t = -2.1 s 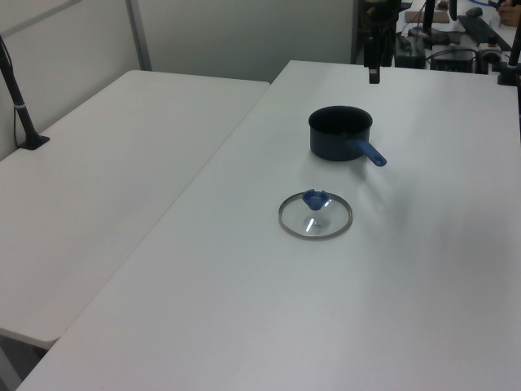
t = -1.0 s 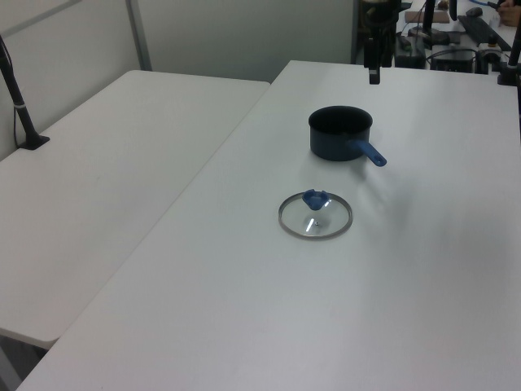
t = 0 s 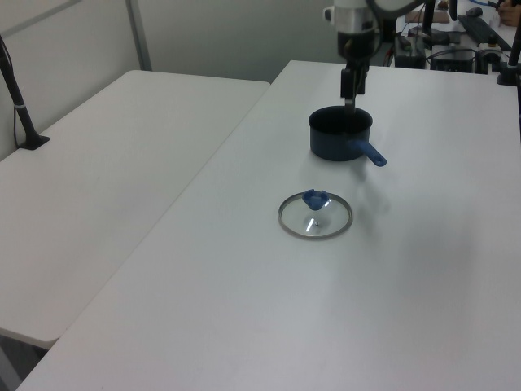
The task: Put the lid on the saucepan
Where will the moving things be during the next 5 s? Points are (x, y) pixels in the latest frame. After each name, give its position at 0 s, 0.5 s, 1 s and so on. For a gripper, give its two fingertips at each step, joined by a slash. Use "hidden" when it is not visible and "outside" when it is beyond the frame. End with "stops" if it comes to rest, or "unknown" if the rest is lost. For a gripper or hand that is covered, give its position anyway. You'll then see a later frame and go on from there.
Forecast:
glass lid with blue knob: (316, 214) (316, 214) (316, 214) (316, 214) (316, 214) (316, 214) (315, 213) (312, 203) (308, 187) (307, 156) (318, 130)
gripper: (360, 95)/(351, 112) (335, 141)/(329, 161) (323, 164)/(319, 186) (319, 180)/(316, 203) (318, 191)/(315, 215) (317, 194)/(314, 214) (317, 196)/(314, 211) (315, 185)/(311, 200) (311, 169)/(307, 183) (311, 140)/(305, 153) (324, 112)/(316, 123)

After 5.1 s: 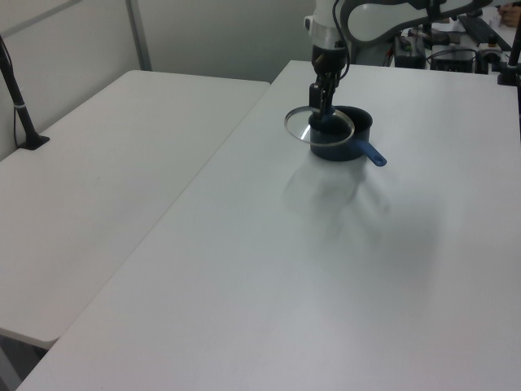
glass lid with blue knob: (320, 125) (332, 113) (340, 111) (341, 113) (340, 114) (340, 116) (342, 118) (343, 118) (344, 118) stops
gripper: (327, 108)/(318, 119) (339, 96)/(329, 106) (349, 96)/(339, 106) (348, 99)/(337, 109) (347, 100)/(336, 109) (347, 102)/(336, 112) (349, 104)/(339, 113) (349, 104)/(339, 114) (350, 105)/(340, 114) (352, 107)/(342, 115) (353, 107)/(343, 116)

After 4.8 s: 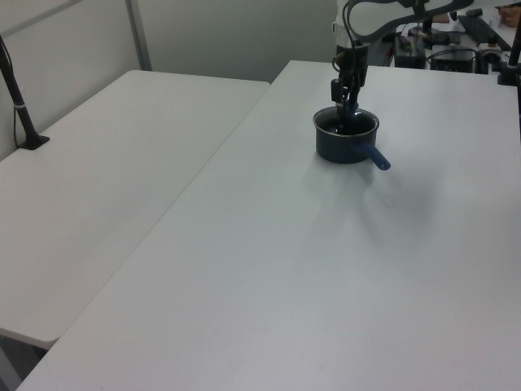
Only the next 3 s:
gripper: (352, 107)/(342, 115) (356, 108)/(346, 116) (358, 109)/(349, 117) (360, 109)/(351, 117) (366, 111)/(355, 122) (367, 105)/(353, 120) (377, 87)/(364, 101)

